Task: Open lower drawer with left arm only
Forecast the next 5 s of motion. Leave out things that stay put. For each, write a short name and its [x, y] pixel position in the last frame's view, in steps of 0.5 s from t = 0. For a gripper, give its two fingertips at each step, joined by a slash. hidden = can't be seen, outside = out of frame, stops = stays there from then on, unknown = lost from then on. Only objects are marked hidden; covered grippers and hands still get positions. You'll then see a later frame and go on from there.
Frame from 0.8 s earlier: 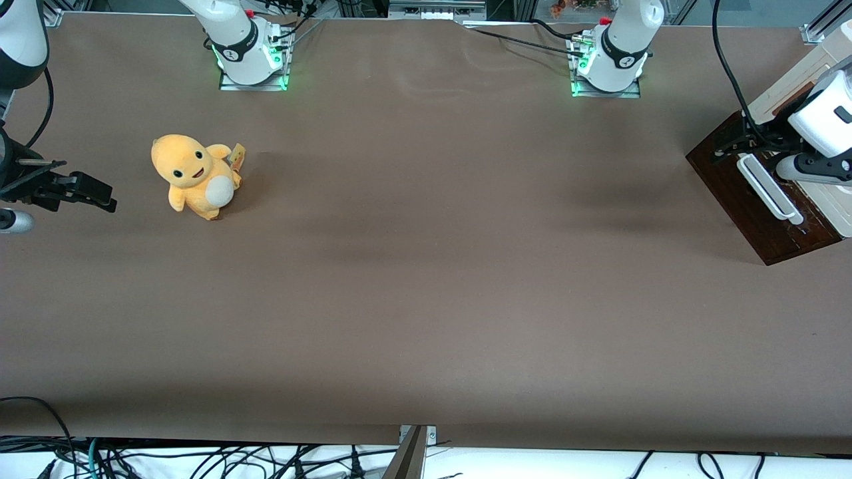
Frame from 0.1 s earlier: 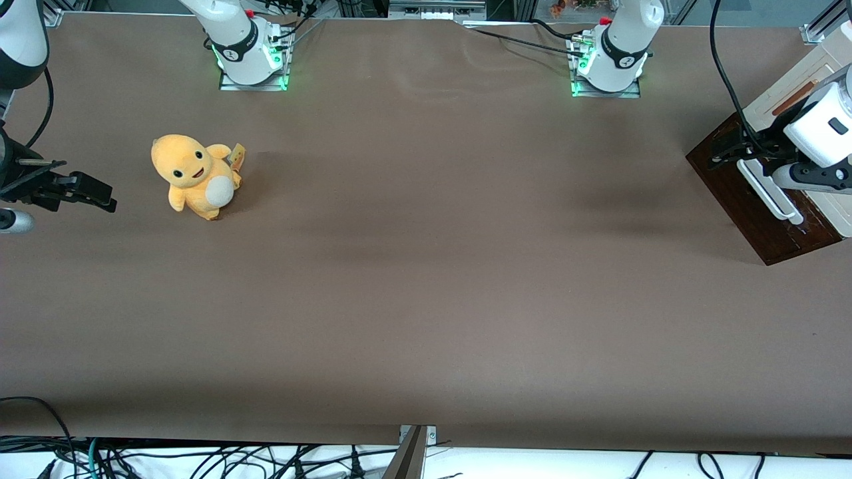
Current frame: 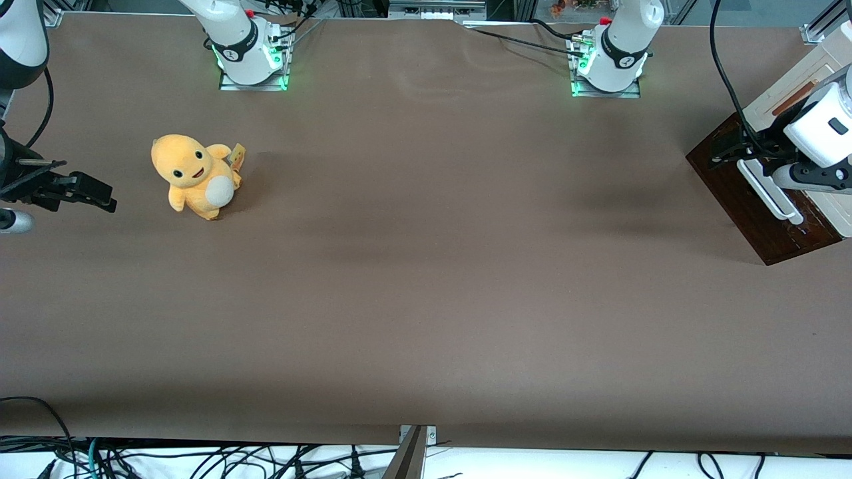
dark wooden drawer with white handle: [791, 180] [791, 180] [791, 180] [791, 180] [791, 180] [791, 180] [791, 180] [791, 180] [791, 180] [776, 184] [766, 187]
gripper: [709, 165]/[761, 170] [711, 165]/[763, 170] [711, 165]/[763, 170] [712, 167]/[763, 171] [714, 190]/[765, 188] [722, 197]/[771, 191] [737, 189]/[782, 185] [754, 188]/[778, 187] [760, 188]/[774, 187] [742, 199]/[755, 198] [726, 207]/[739, 207]

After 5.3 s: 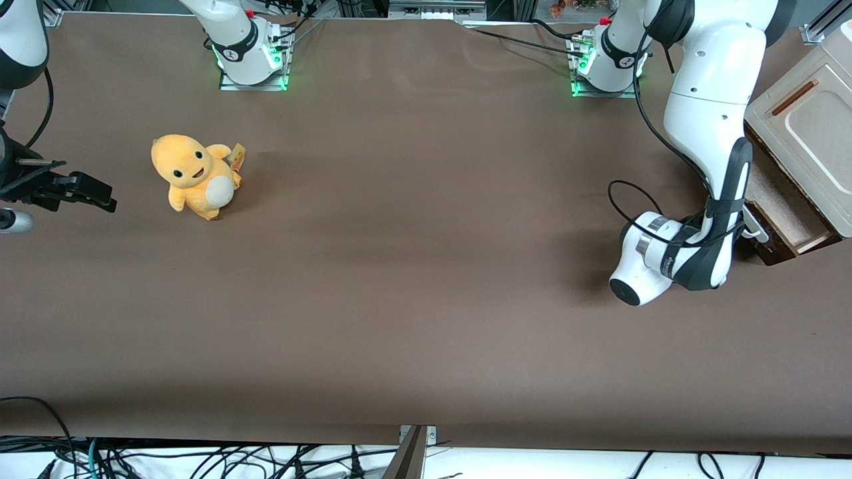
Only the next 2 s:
gripper: [714, 212]/[741, 212] [676, 231]/[721, 221] [694, 240]/[736, 220] [735, 238]/[782, 225] [738, 187]/[792, 182]

